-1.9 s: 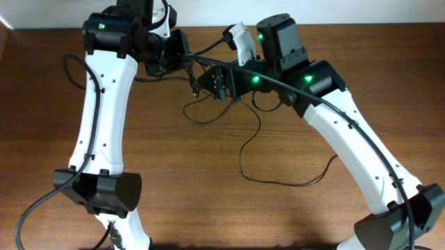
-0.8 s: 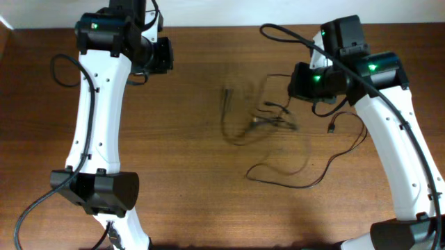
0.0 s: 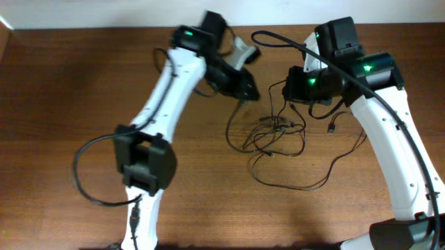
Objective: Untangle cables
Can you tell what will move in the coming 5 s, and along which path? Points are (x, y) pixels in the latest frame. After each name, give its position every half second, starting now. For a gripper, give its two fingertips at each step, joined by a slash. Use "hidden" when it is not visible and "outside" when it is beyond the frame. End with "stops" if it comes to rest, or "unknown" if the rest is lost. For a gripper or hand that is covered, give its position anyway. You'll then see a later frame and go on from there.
long thin black cable: (306, 147) (306, 147) (307, 150) (307, 150) (307, 151) (307, 151) (307, 151) (307, 150) (305, 147) (298, 133) (302, 133)
thin black cable with silver USB plug: (280, 123) (283, 123) (295, 124) (297, 125) (291, 130) (284, 129) (280, 129) (279, 131) (256, 125) (238, 116) (242, 115)
thick black cable: (261, 132) (262, 132) (266, 133) (267, 133) (267, 133) (267, 133) (267, 133) (266, 133) (252, 126) (255, 108) (258, 106)
robot's left gripper: (252, 96)/(259, 98) (265, 113)/(279, 116) (286, 129)/(286, 129) (250, 110)/(250, 110) (215, 82)/(232, 84) (223, 80)/(232, 81) (287, 102)/(303, 114) (294, 132)/(304, 140) (277, 114)/(277, 114) (265, 91)/(265, 91) (270, 85)/(270, 85)
robot's right gripper: (284, 92)/(284, 92) (299, 86)/(299, 86) (303, 89)/(303, 89) (303, 92)/(304, 92) (258, 98)/(276, 101) (300, 95)/(328, 106) (342, 96)/(370, 112) (344, 97)/(373, 112) (322, 97)/(349, 109) (266, 84)/(293, 90) (268, 79)/(295, 88)

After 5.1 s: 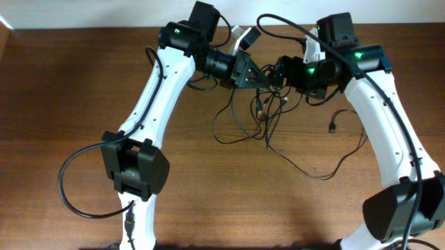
long thin black cable: (303, 133) (299, 135) (313, 140) (313, 140) (313, 140) (312, 140) (311, 140) (310, 140) (309, 140) (309, 140) (306, 134)
thin black cable with silver USB plug: (243, 115) (229, 110) (266, 119) (266, 119) (266, 119) (263, 119) (259, 120) (255, 120) stops
thick black cable: (259, 106) (252, 102) (289, 115) (289, 115) (289, 115) (286, 116) (281, 116) (276, 117) (275, 117) stops
robot's left gripper: (269, 83)/(269, 83) (245, 81)/(247, 81) (196, 84)/(209, 84) (253, 79)/(265, 83) (279, 115)/(290, 121) (267, 116)/(276, 121) (260, 121)/(260, 121) (248, 85)/(256, 87) (267, 105)/(274, 109) (258, 110)/(264, 114) (257, 117)/(257, 117)
robot's right gripper: (269, 79)/(296, 88) (283, 92)/(309, 99) (311, 96)/(337, 103) (340, 95)/(363, 109) (343, 99)/(366, 112) (343, 99)/(366, 112) (331, 99)/(355, 110) (319, 97)/(344, 106) (346, 100)/(371, 114) (345, 106)/(370, 119) (332, 101)/(356, 115)

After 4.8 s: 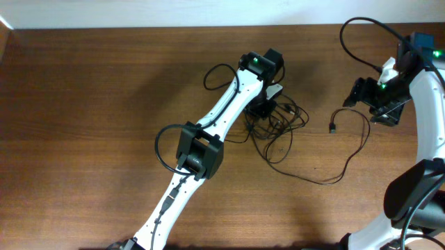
long thin black cable: (309, 140) (301, 124) (293, 108) (250, 66) (245, 45) (219, 49) (109, 98) (21, 128) (27, 138) (26, 159) (25, 170)
thick black cable: (275, 117) (268, 115) (261, 112) (260, 115) stops
robot's left gripper: (259, 120)/(259, 120) (252, 77)/(252, 77) (228, 37)/(228, 37) (199, 1)/(199, 1) outside outside outside outside outside (39, 74)/(67, 52) (172, 74)/(200, 71)
robot's right gripper: (344, 105)/(369, 119) (294, 91)/(317, 99) (274, 87)/(298, 93) (247, 82)/(269, 82) (240, 87)/(263, 83) (247, 86)/(261, 84) (260, 92)/(275, 93) (263, 94)/(278, 94) (264, 97)/(280, 98) (262, 99)/(283, 100) (306, 96)/(329, 106)

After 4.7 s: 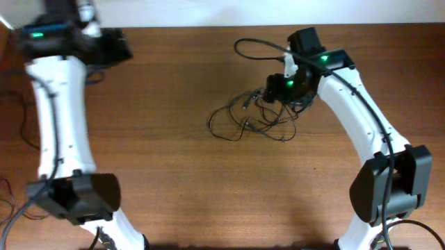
thin black cable with silver USB plug: (247, 118) (247, 118) (247, 118) (247, 118) (247, 118) (248, 118) (250, 113) (253, 106) (249, 97) (238, 83) (237, 72)
thick black cable: (262, 117) (262, 117) (262, 117) (262, 117) (262, 117) (262, 117) (260, 119) (256, 123) stops
robot's left gripper: (104, 64)/(133, 51) (209, 87)/(234, 89) (242, 113)/(257, 118) (238, 126)/(253, 131) (239, 138)/(251, 144) (241, 141)/(250, 146) (245, 143)/(245, 143) (244, 94)/(244, 94) (243, 88)/(243, 88) (228, 74)/(228, 74) (226, 56)/(226, 56)
robot's right gripper: (267, 97)/(289, 100) (311, 97)/(334, 107) (310, 98)/(333, 107) (310, 99)/(334, 108) (310, 99)/(334, 108) (310, 99)/(334, 108) (310, 99)/(334, 108) (310, 99)/(334, 108) (310, 99)/(334, 109) (310, 99)/(334, 109) (303, 97)/(325, 106)

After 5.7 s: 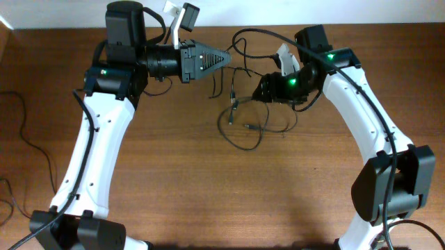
thin black cable with silver USB plug: (235, 72) (236, 73) (223, 94) (221, 106) (240, 105) (253, 100) (251, 97) (231, 105) (239, 100) (232, 107) (221, 116)
robot's left gripper: (228, 58)/(228, 58) (228, 60)/(228, 60) (209, 74)/(209, 74) (207, 115)/(207, 115) (243, 95)/(243, 95) (250, 89)/(250, 89) (232, 62)/(232, 62) (162, 78)/(162, 78) (161, 72)/(161, 72) (218, 73)/(221, 75) (235, 81)/(240, 86)
robot's right gripper: (254, 96)/(272, 98) (261, 84)/(261, 84) (278, 99)/(278, 99) (263, 96)/(266, 97) (247, 88)/(257, 92) (247, 84)/(258, 89) (275, 102)/(275, 102) (291, 104)/(291, 104) (315, 89)/(315, 89) (252, 71)/(252, 71) (232, 62)/(232, 62)

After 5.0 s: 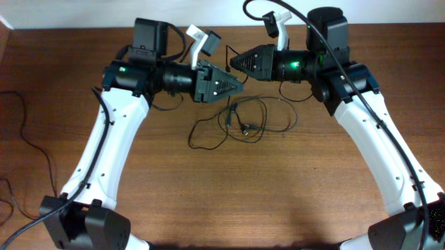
thin black cable with silver USB plug: (221, 116) (224, 118) (234, 99) (239, 84) (211, 66) (139, 40) (92, 53) (72, 70) (66, 82) (60, 95) (59, 97)
robot's left gripper: (235, 81)/(240, 86) (240, 87)/(251, 93) (245, 96)/(248, 97) (244, 95)/(245, 96) (198, 27)/(198, 27) outside outside (6, 55)/(41, 42) (26, 65)/(55, 46) outside/(21, 87) (57, 80)/(87, 61)
robot's right gripper: (232, 62)/(232, 62) (236, 61)/(236, 61) (261, 48)/(261, 48) (281, 34)/(281, 34) (288, 59)/(302, 71) (303, 80)/(326, 93) (301, 94)/(323, 106) (292, 96)/(316, 107) stops

